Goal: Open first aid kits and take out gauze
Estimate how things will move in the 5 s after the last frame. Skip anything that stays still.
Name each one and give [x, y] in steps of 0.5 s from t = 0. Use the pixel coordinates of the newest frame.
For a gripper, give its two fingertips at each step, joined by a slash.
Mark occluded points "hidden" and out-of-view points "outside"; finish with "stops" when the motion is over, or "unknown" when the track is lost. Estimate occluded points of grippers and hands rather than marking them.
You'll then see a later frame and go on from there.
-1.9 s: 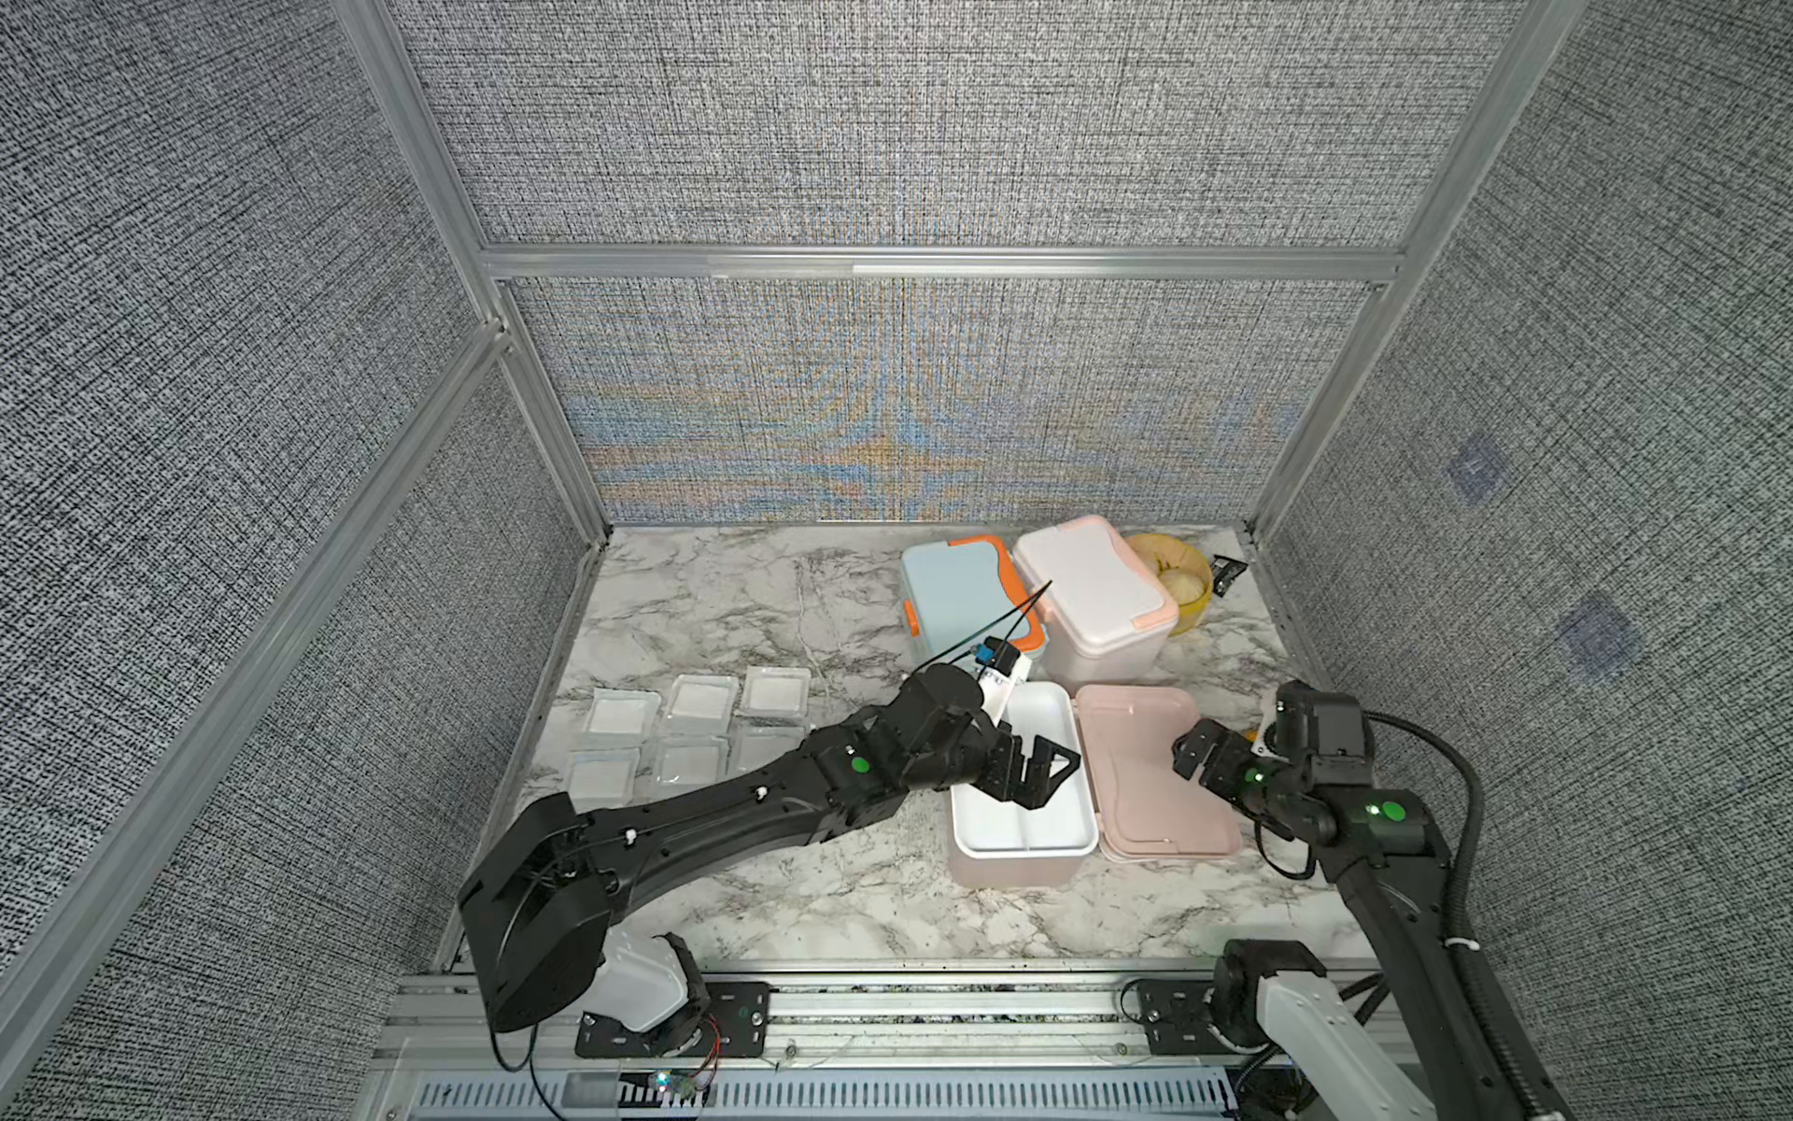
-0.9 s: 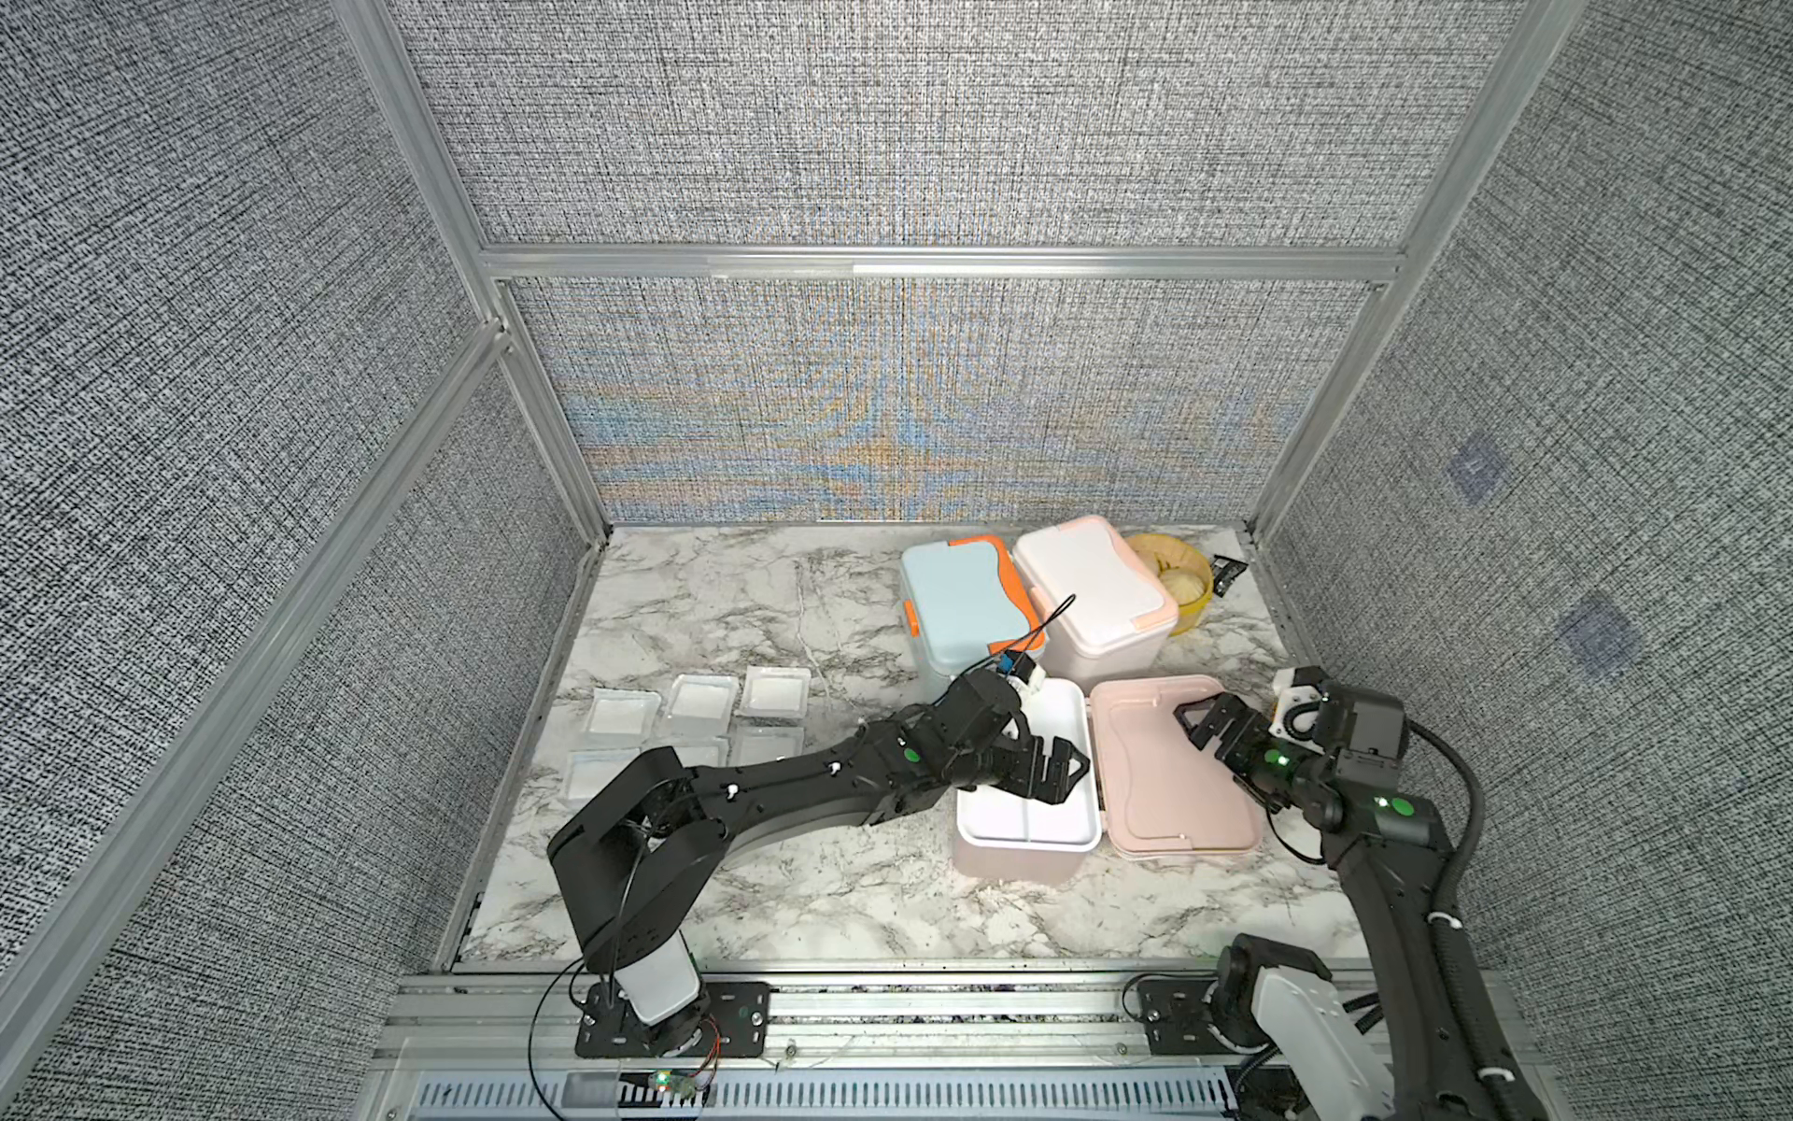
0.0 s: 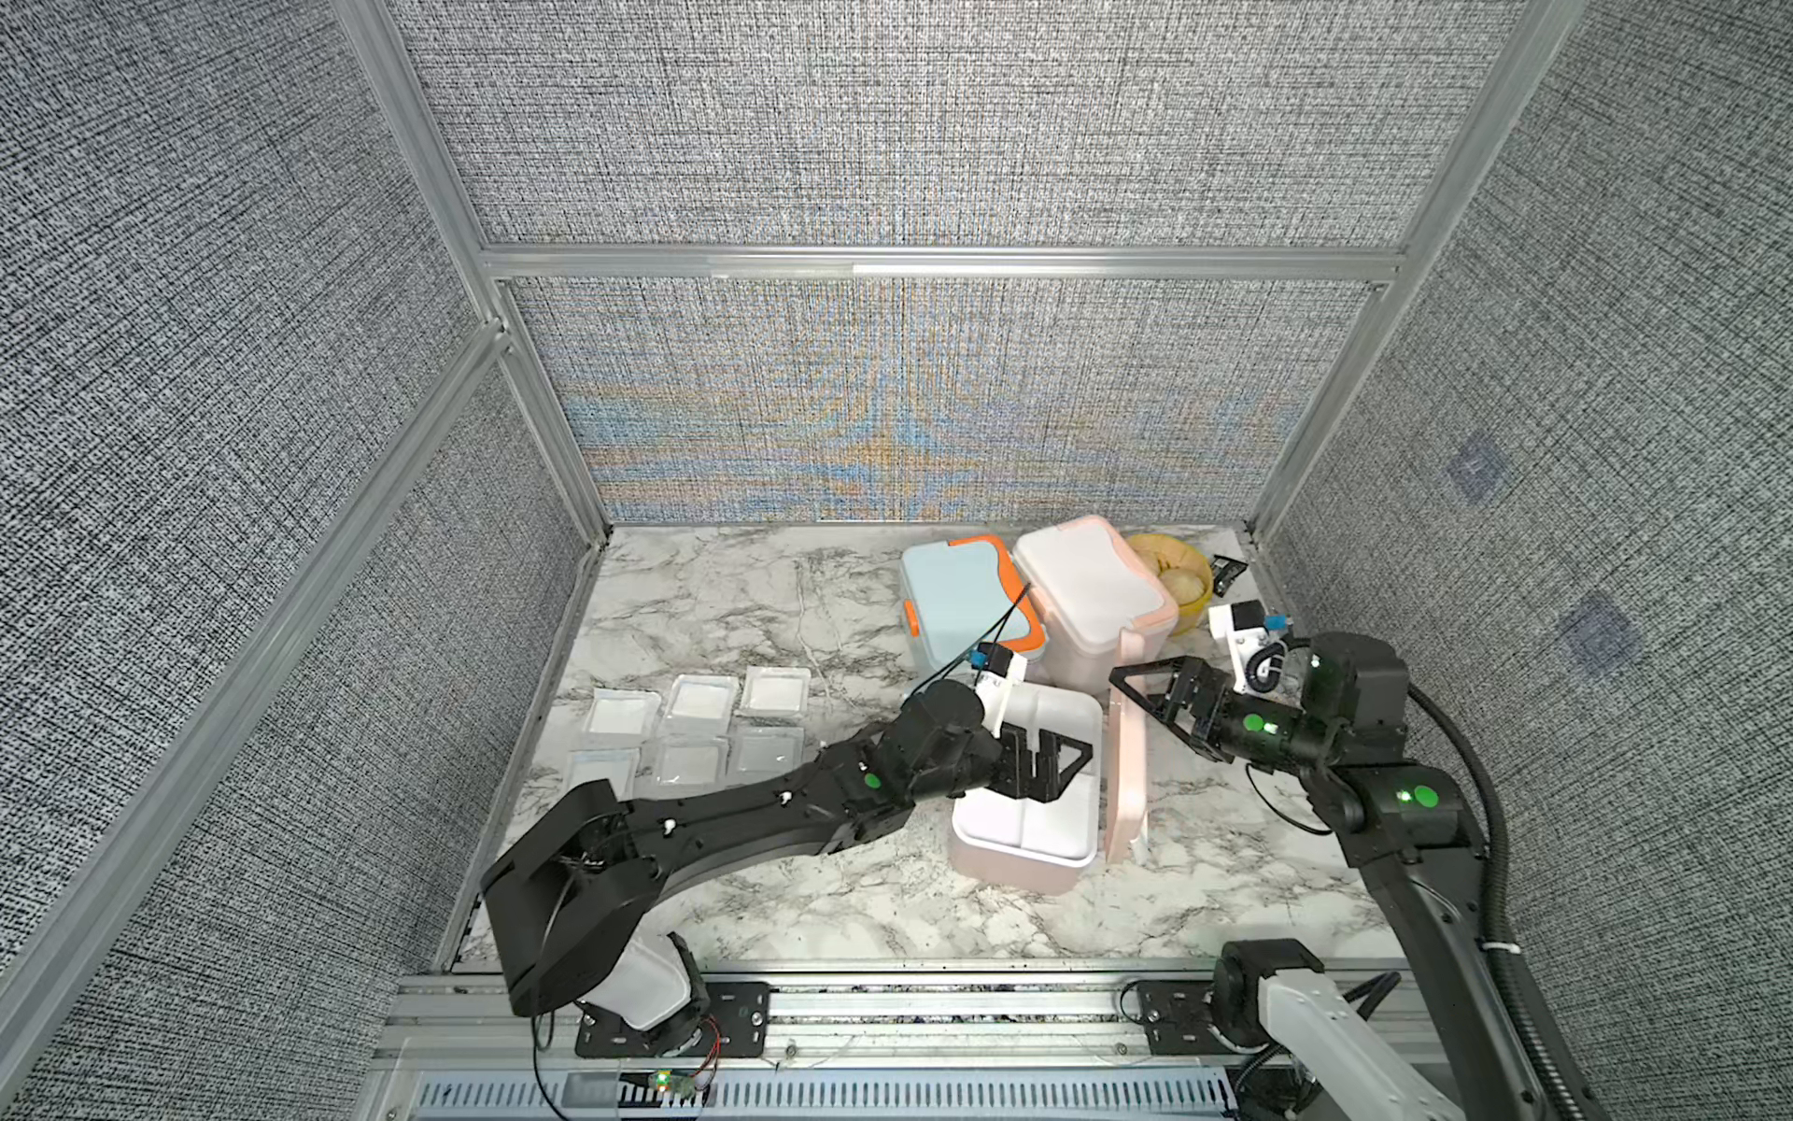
robot's left gripper: [1028, 735]/[1090, 752] [925, 724]/[991, 743] [907, 760]/[967, 779] [952, 807]/[1003, 828] [974, 812]/[1025, 828] [929, 792]/[981, 814] [899, 791]/[947, 793] [950, 784]/[981, 775] [978, 769]/[996, 762] [972, 775]/[992, 762] [989, 775]/[1010, 758]
robot's right gripper: [1113, 674]/[1143, 700] [1053, 708]/[1091, 726] [1044, 726]/[1097, 734] [1052, 770]/[1097, 777] [1049, 743]/[1094, 751] [1070, 740]/[1126, 739] [1036, 758]/[1075, 747] [1028, 768]/[1063, 757] [1029, 772]/[1063, 761] [1031, 773]/[1070, 762] [1035, 758]/[1080, 747]

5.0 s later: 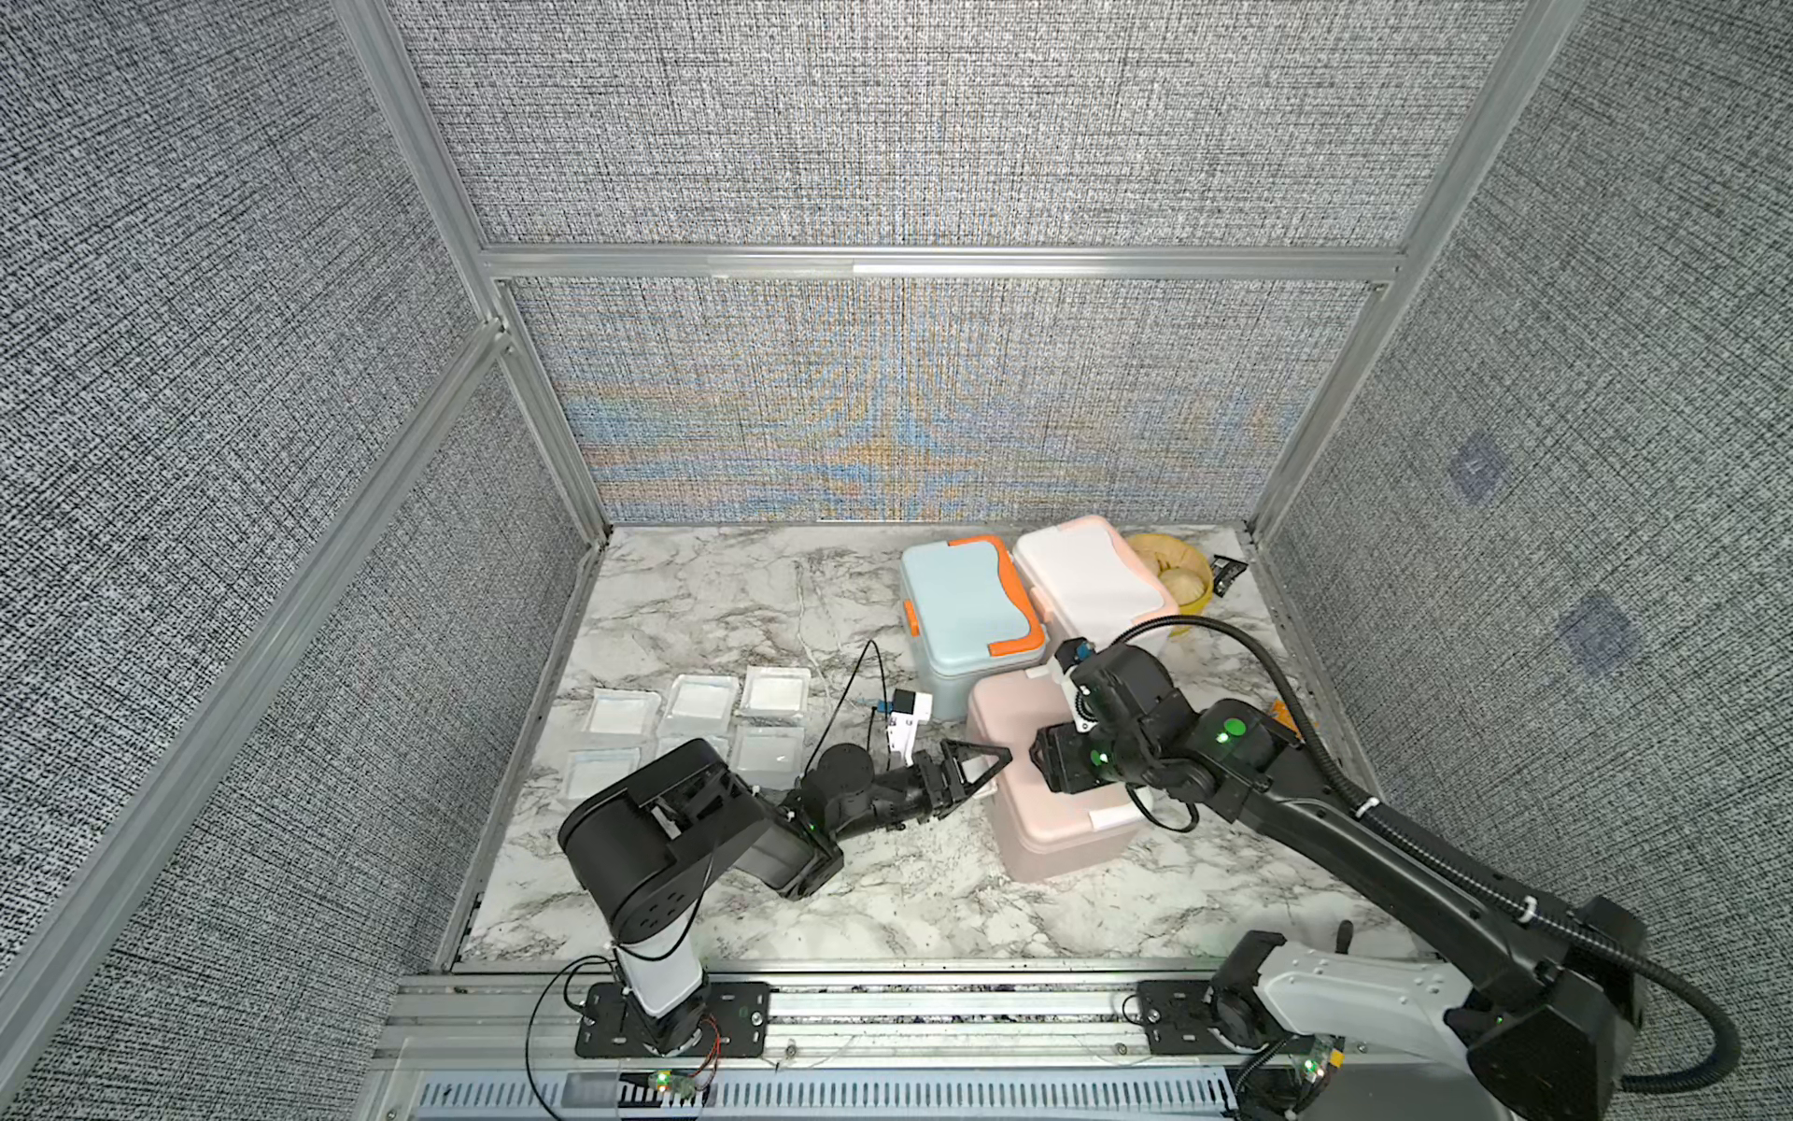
robot's right gripper: [1033, 756]/[1078, 746] [1030, 752]/[1070, 743] [1027, 753]/[1070, 743] [1023, 749]/[1061, 743] [1023, 748]/[1061, 741] [1095, 755]/[1157, 759] [1073, 759]/[1125, 766] [1073, 760]/[1124, 766] [1075, 771]/[1130, 774] [1066, 759]/[1117, 762] [1066, 758]/[1117, 761]

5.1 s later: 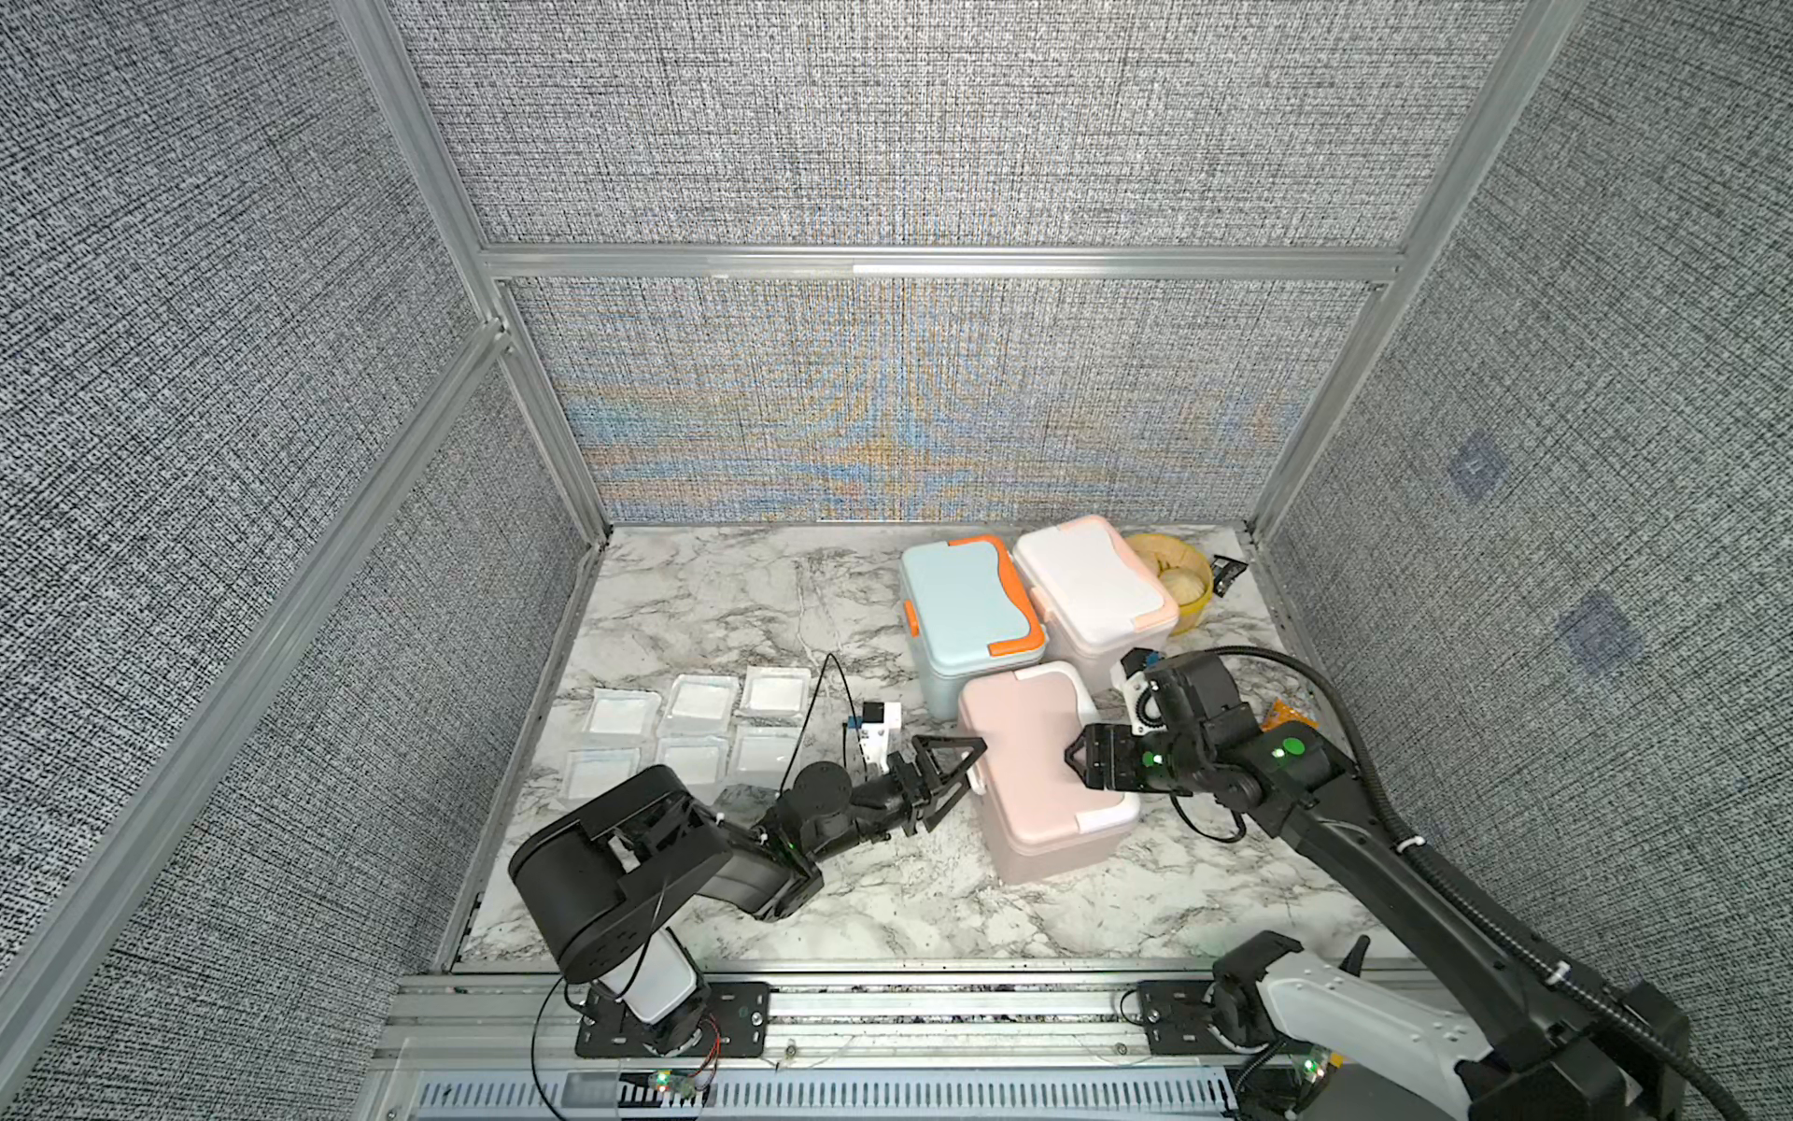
robot's left gripper: [972, 780]/[984, 748] [982, 780]/[997, 746] [981, 778]/[996, 746] [969, 782]/[983, 749] [912, 765]/[921, 729] [951, 774]/[960, 742] [983, 786]/[998, 753] [982, 779]/[999, 749] [966, 770]/[978, 742] [976, 764]/[991, 734] [962, 770]/[976, 736]
robot's right gripper: [1068, 758]/[1119, 760] [1061, 779]/[1091, 772] [1031, 753]/[1052, 749] [1014, 775]/[1050, 763] [952, 803]/[985, 782] [1002, 754]/[1047, 738] [1075, 764]/[1122, 761] [1060, 738]/[1103, 735] [1057, 736]/[1100, 732] [1049, 735]/[1097, 730] [1035, 723]/[1080, 722]

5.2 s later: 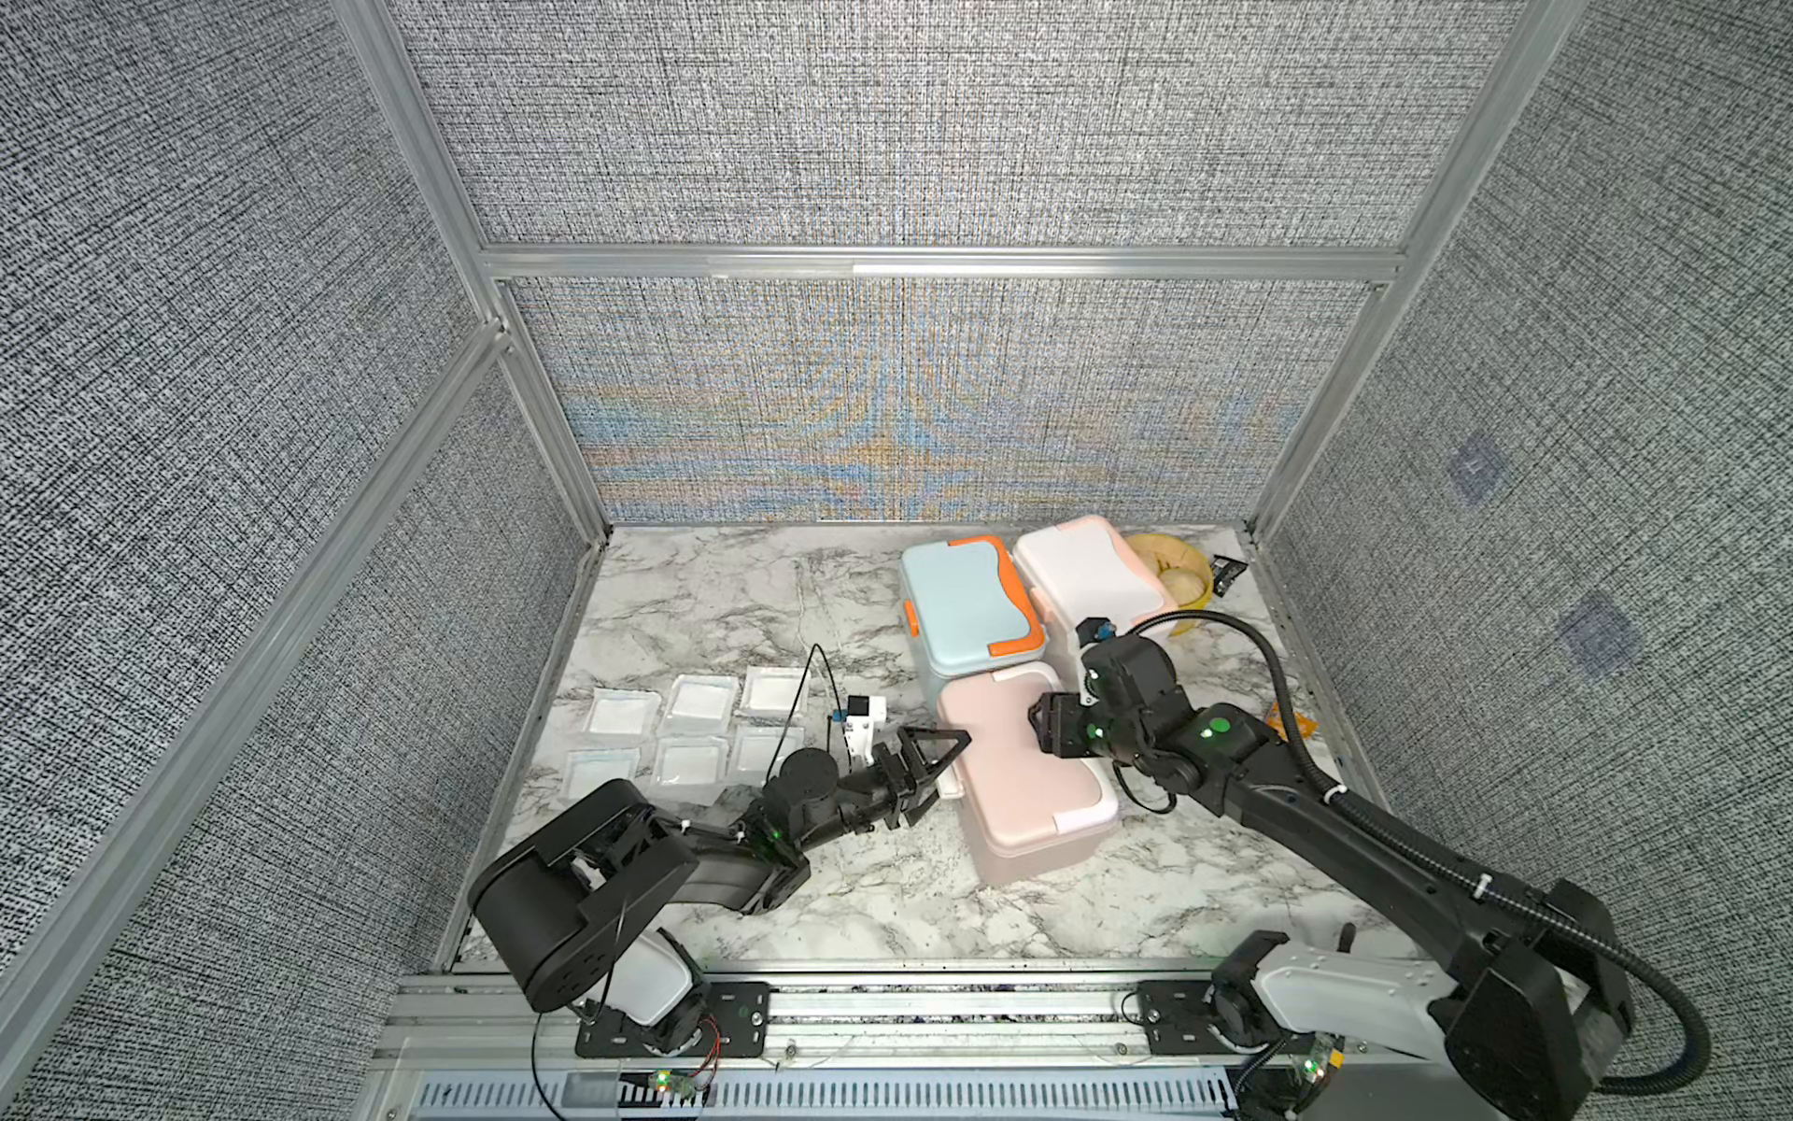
robot's left gripper: [955, 773]/[969, 739] [945, 771]/[954, 739] [961, 775]/[976, 740] [945, 773]/[955, 739] [932, 772]/[939, 743] [909, 746]/[935, 737] [943, 765]/[964, 763] [946, 764]/[961, 763] [938, 772]/[952, 770] [931, 786]/[944, 785] [934, 793]/[947, 791]
robot's right gripper: [1031, 725]/[1075, 724] [1030, 725]/[1073, 724] [1029, 729]/[1076, 727] [1022, 719]/[1065, 719] [1030, 733]/[1074, 732] [1045, 775]/[1097, 768] [1040, 771]/[1090, 764] [1036, 767]/[1084, 760] stops

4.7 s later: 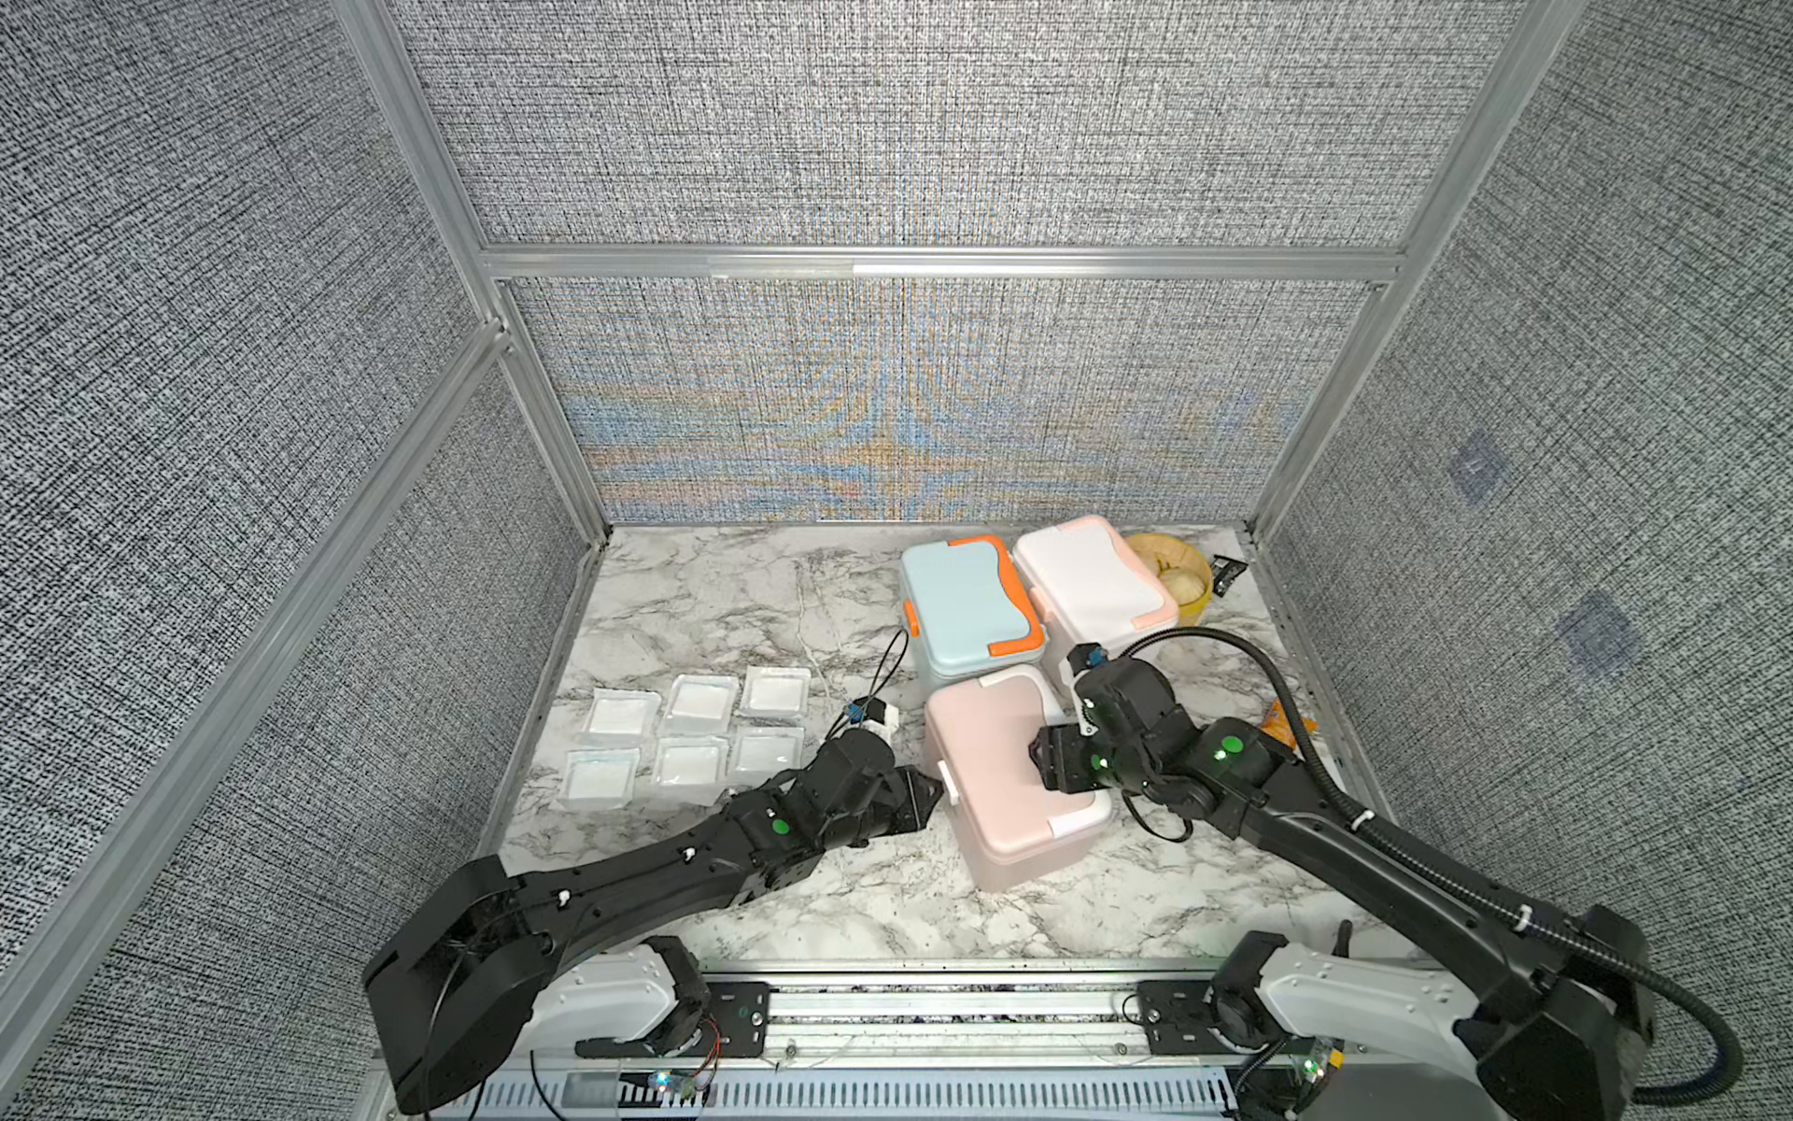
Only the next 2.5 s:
robot's left gripper: [931, 791]/[944, 789] [931, 783]/[944, 780] [923, 726]/[941, 721] [798, 691]/[868, 682] [674, 710]/[743, 685] [664, 673]/[736, 652]
robot's right gripper: [1031, 760]/[1079, 753] [1023, 752]/[1073, 746] [1027, 767]/[1096, 764] [1136, 752]/[1217, 749] [1183, 740]/[1260, 758] [1162, 703]/[1230, 719]

